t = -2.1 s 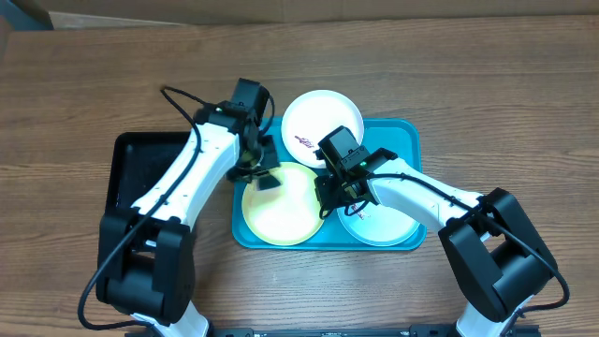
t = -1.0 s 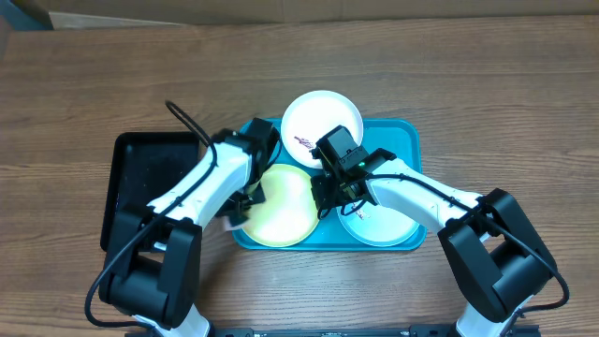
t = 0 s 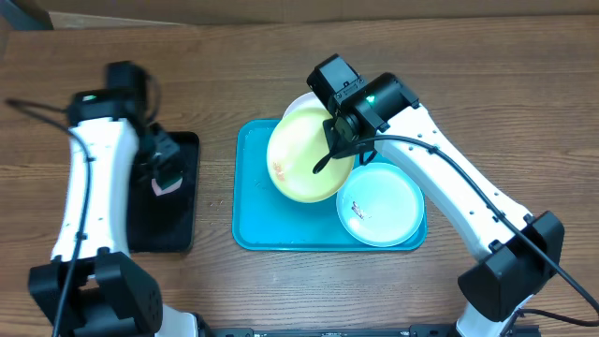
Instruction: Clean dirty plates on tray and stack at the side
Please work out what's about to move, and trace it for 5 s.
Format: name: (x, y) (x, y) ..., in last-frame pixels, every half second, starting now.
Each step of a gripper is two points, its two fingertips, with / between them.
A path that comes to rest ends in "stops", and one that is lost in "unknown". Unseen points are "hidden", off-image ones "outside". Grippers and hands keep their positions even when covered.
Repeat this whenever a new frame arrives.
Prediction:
yellow plate: (310, 154) (297, 145) (282, 142) (285, 144) (300, 148) (448, 78) (526, 113) (508, 139) stops
white plate: (322, 129) (322, 129) (322, 129) hidden hidden (322, 129) (322, 129) (322, 129) (322, 129) (322, 129) (312, 145)
green and pink sponge: (168, 182) (166, 194) stops
robot's left gripper: (157, 173)/(158, 173) (159, 182)/(159, 182) (153, 191)/(153, 190) (153, 189)/(153, 189) stops
robot's right gripper: (357, 139)/(357, 139) (329, 128)/(329, 128) (302, 130)/(302, 130) (297, 137)/(297, 137) (343, 127)/(343, 127) (520, 92)/(520, 92) (553, 151)/(553, 151) (538, 156)/(543, 163) (444, 118)/(462, 129) (356, 110)/(392, 108) (350, 130)/(373, 129)

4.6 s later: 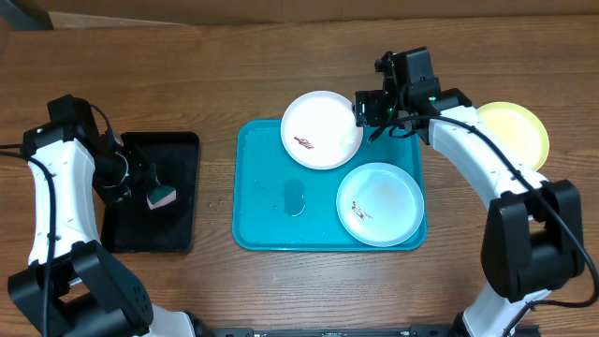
white plate: (322, 129) (309, 149) (297, 169) (285, 189) (282, 188) (282, 188) (280, 190) (276, 187) (278, 178) (293, 177) (292, 184)
green and pink sponge: (161, 197) (163, 196) (165, 195) (167, 194) (167, 194) (167, 194) (167, 194) (192, 190) (240, 181) (272, 175) (293, 180)
robot's left gripper: (153, 186)/(153, 186) (155, 185)/(156, 184) (158, 184)/(158, 184) (158, 184)/(158, 184) (158, 183)/(158, 183) (158, 183)/(158, 183) (158, 184)/(158, 183) (174, 178)/(175, 178) (255, 167)/(255, 167) (276, 162)/(276, 162) (293, 166)/(294, 166)
robot's right gripper: (355, 109)/(390, 106) (348, 131)/(368, 130) (338, 159)/(338, 159) (320, 188)/(328, 187) (295, 160)/(320, 144) (299, 169)/(313, 155) (304, 171)/(311, 165) (308, 170)/(308, 170) (321, 177)/(321, 177) (338, 179)/(338, 179) (331, 180)/(331, 180)

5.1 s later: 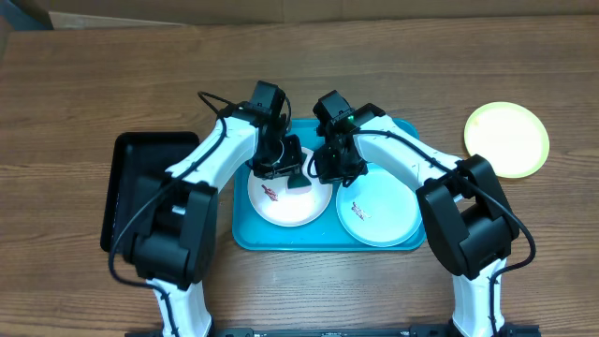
green and pink sponge: (299, 183) (269, 197) (252, 198) (271, 179) (281, 199) (280, 205) (279, 211) (275, 208) (268, 193) (262, 179) (279, 187)
robot's left gripper: (295, 172)/(296, 172) (280, 187)/(280, 187) (240, 193)/(240, 193) (273, 156)/(273, 155) (276, 203)/(282, 201) (266, 201)/(291, 195) (262, 193)/(282, 189) (276, 201)/(277, 201) (232, 192)/(232, 192) (248, 163)/(248, 163) (293, 176)/(293, 176)
robot's right gripper: (330, 180)/(330, 180) (324, 183)/(324, 183) (321, 183)/(321, 183) (323, 181)/(323, 181) (324, 181)/(324, 181) (324, 181)/(324, 181) (324, 181)/(324, 181) (324, 180)/(324, 180) (316, 182)/(316, 182) (324, 179)/(324, 179) (324, 179)/(324, 179)

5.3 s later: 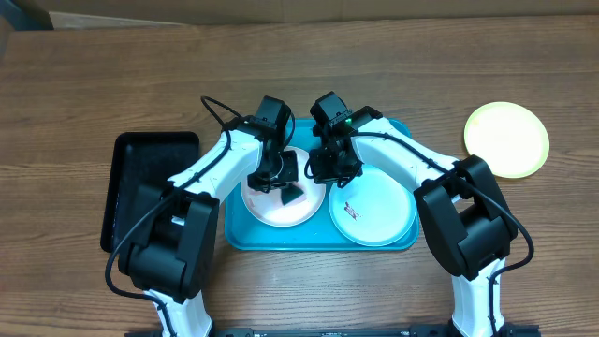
white plate: (284, 186) (279, 181) (278, 173) (279, 144) (274, 120) (270, 114) (279, 112) (369, 100) (480, 96) (502, 125) (505, 133)
green and pink sponge: (292, 195) (241, 192) (188, 185) (169, 203) (169, 214) stops
robot's left gripper: (279, 185)/(280, 185) (234, 187)/(234, 187) (192, 164)/(192, 164) (147, 201)/(147, 201) (159, 203)/(159, 203) stops
robot's right gripper: (324, 179)/(324, 179) (321, 181)/(321, 181) (322, 173)/(322, 173) (331, 128)/(331, 128) (308, 106)/(308, 106) (292, 106)/(292, 106) (308, 110)/(308, 110) (414, 103)/(414, 103) (569, 137)/(569, 137) (548, 160)/(549, 161) (517, 149)/(527, 161)

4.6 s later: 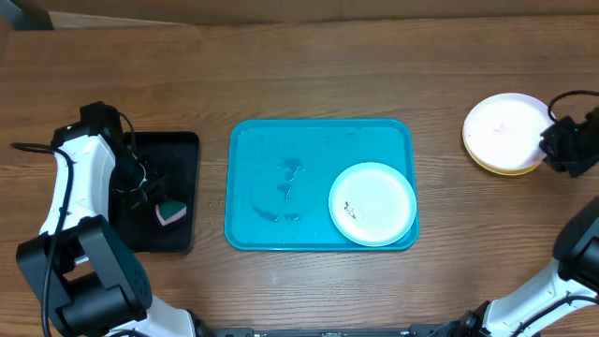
light blue plate: (373, 204) (373, 204) (373, 204) (373, 204) (373, 204) (373, 204) (358, 204) (325, 198) (304, 186) (301, 182) (297, 179)
green and pink sponge: (171, 212) (171, 212) (171, 212) (171, 212) (172, 211) (173, 210) (176, 208) (194, 197) (241, 178) (279, 181) (307, 183)
robot's left gripper: (160, 201)/(161, 200) (161, 200)/(161, 200) (161, 200)/(161, 200) (161, 200)/(161, 200) (162, 199)/(163, 199) (163, 199)/(163, 199) (164, 198)/(164, 198) (184, 185)/(184, 185) (245, 174)/(245, 174) (292, 166)/(293, 166) (302, 172)/(302, 172)
robot's right gripper: (537, 152)/(545, 161) (497, 142)/(506, 154) (419, 150)/(432, 156) (379, 173)/(397, 167) (385, 177)/(401, 170) (387, 179)/(402, 173) (392, 185)/(396, 184) (360, 190)/(362, 190) (347, 181)/(347, 181) (340, 176)/(340, 176) (343, 177)/(343, 177)

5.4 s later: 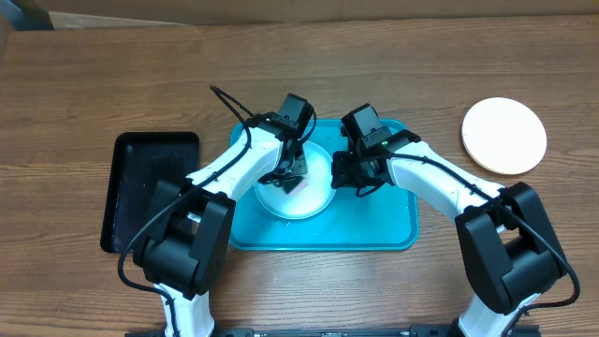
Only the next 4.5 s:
light blue plate: (295, 179) (276, 180) (276, 180) (275, 180) (275, 185) (275, 195) (276, 194) (279, 191) (301, 166) (315, 130)
green and pink sponge: (295, 185) (260, 163) (270, 161) (265, 169) (274, 183) (292, 202) (271, 203) (229, 187) (189, 178) (174, 194)
robot's left gripper: (277, 175)/(277, 175) (254, 146)/(254, 146) (292, 155)/(292, 155) (257, 159)/(258, 159) (261, 160)/(261, 160) (290, 191)/(290, 191) (268, 192)/(269, 192) (213, 177)/(213, 177) (172, 161)/(172, 161) (166, 190)/(166, 190)
robot's right gripper: (340, 178)/(340, 178) (343, 178)/(343, 178) (326, 178)/(348, 178) (305, 180)/(324, 178) (314, 184)/(314, 184) (316, 184)/(316, 184) (317, 185)/(317, 185) (319, 184)/(319, 184) (339, 163)/(339, 163) (363, 112)/(363, 112)

